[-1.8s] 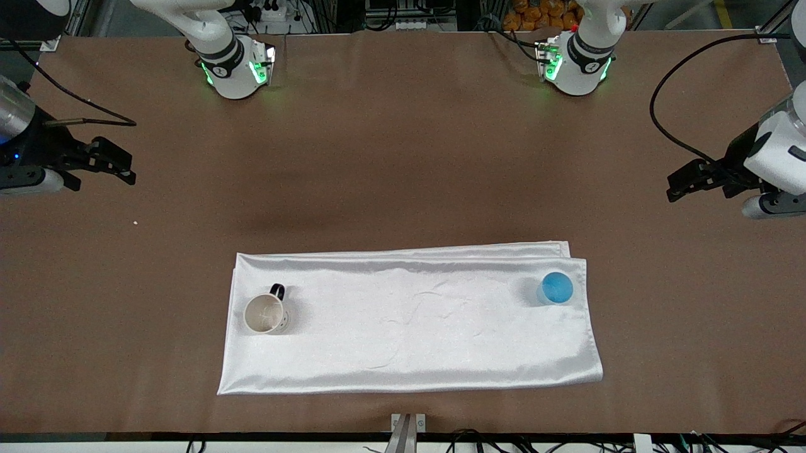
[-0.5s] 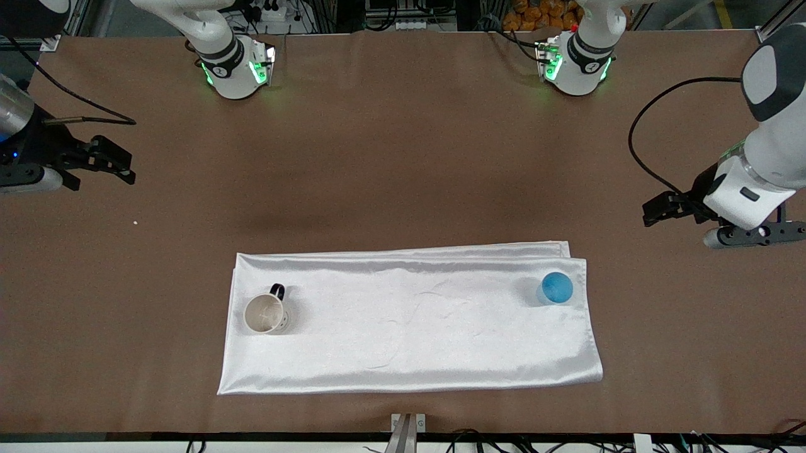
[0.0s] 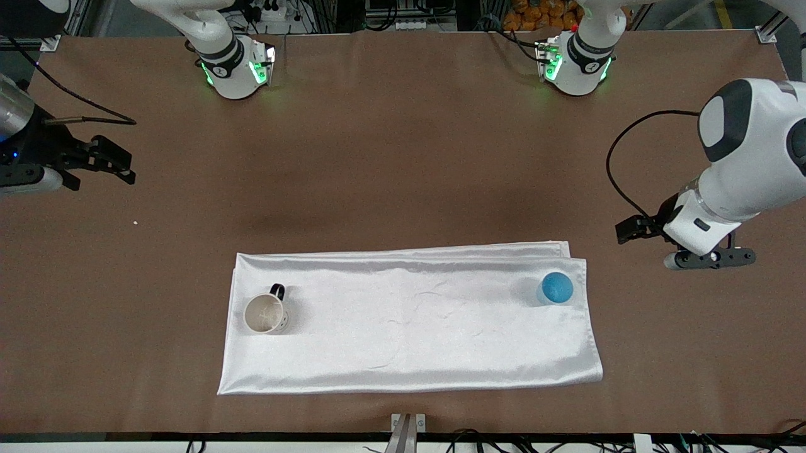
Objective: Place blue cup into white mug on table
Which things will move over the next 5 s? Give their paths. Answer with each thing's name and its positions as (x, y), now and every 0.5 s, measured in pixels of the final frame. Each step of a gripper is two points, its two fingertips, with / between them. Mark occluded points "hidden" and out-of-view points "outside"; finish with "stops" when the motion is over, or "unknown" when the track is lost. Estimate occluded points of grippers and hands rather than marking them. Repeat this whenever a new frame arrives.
robot's left gripper: (620, 241)/(663, 238) (607, 255)/(647, 253) (583, 256)/(620, 254) (567, 270)/(603, 268) (564, 285)/(600, 283) (558, 290)/(592, 287) (558, 290)/(585, 288) (569, 292)/(573, 292) (573, 295)/(574, 295) (577, 298)/(579, 298) (583, 297)/(584, 297)
robot's right gripper: (82, 186)/(132, 180) (82, 186)/(132, 180) (82, 186)/(133, 180) (83, 186)/(134, 180) (84, 186)/(134, 180) (84, 186)/(134, 181) (84, 186)/(135, 181) (84, 186)/(135, 181) (130, 209)/(176, 201) (219, 257)/(258, 245) (242, 273)/(278, 262)

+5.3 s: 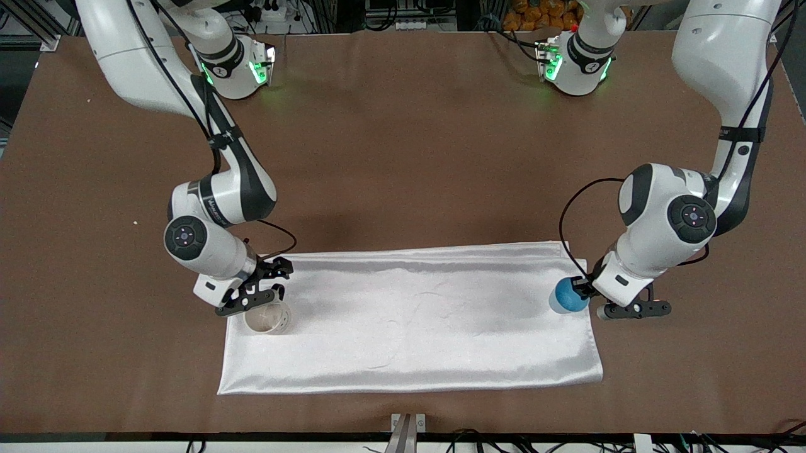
blue cup: (569, 296) (573, 291) (569, 286) (570, 284) (573, 281) (570, 266) (559, 247) (536, 233) (516, 224) (497, 217) (487, 214)
white mug with black handle: (266, 312) (266, 312) (268, 317) (272, 323) (277, 321) (287, 286) (285, 243) (339, 206) (363, 196) (383, 189) (390, 195)
robot's left gripper: (583, 297)/(584, 296) (586, 292)/(588, 292) (583, 287)/(585, 287) (583, 287)/(584, 287) (587, 282)/(589, 282) (586, 267)/(588, 267) (574, 248)/(576, 248) (551, 233)/(553, 233) (532, 224)/(533, 224) (511, 216)/(513, 216) (502, 213)/(504, 213)
robot's right gripper: (251, 286)/(285, 275) (254, 299)/(287, 290) (251, 308)/(283, 300) (267, 306)/(272, 305) (276, 301)/(279, 300) (284, 265)/(287, 264) (283, 226)/(286, 225) (338, 190)/(341, 189) (365, 177)/(368, 177) (383, 172)/(386, 172) (389, 180)/(392, 180)

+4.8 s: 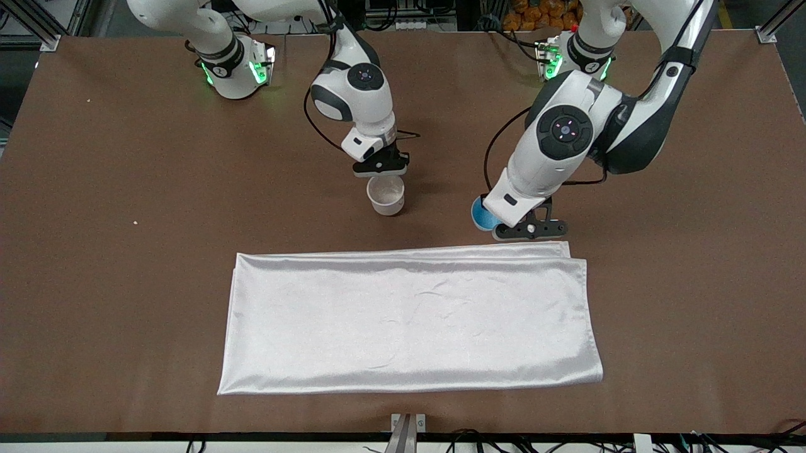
blue cup: (487, 214) (487, 214) (468, 209) (448, 204) (427, 199) (406, 193) (390, 189) (392, 192) stops
robot's left gripper: (503, 213)/(504, 213) (502, 214)/(504, 214) (498, 213)/(499, 213) (469, 200)/(471, 199) (435, 190)/(436, 190) (411, 180)/(412, 180) (401, 183)/(403, 183) (398, 189)/(411, 185) (394, 201)/(430, 192) (459, 216)/(500, 203) (521, 221)/(567, 213)
robot's right gripper: (386, 178)/(389, 178) (382, 182)/(400, 181) (375, 180)/(409, 180) (334, 202)/(370, 201) (293, 223)/(331, 221) (246, 245)/(285, 240) (192, 224)/(234, 218) (110, 182)/(155, 167) (74, 162)/(124, 154) (72, 163)/(121, 160) (58, 167)/(108, 166)

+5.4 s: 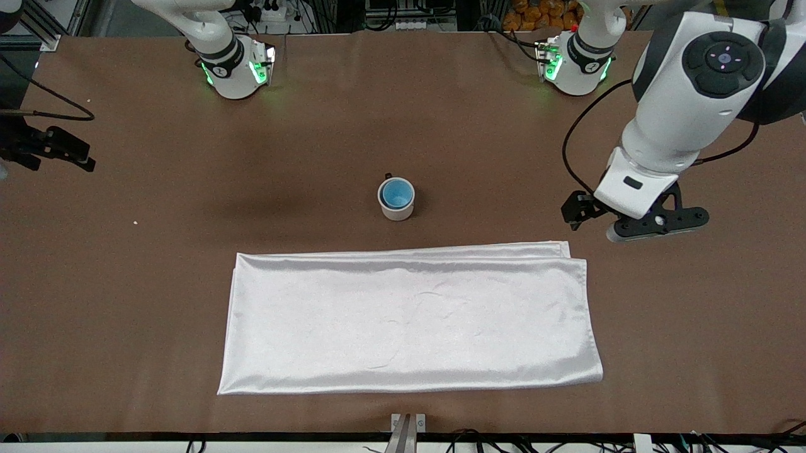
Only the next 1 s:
robot's left gripper: (574, 227)/(622, 219) (604, 226)/(652, 217) (637, 219)/(686, 211)

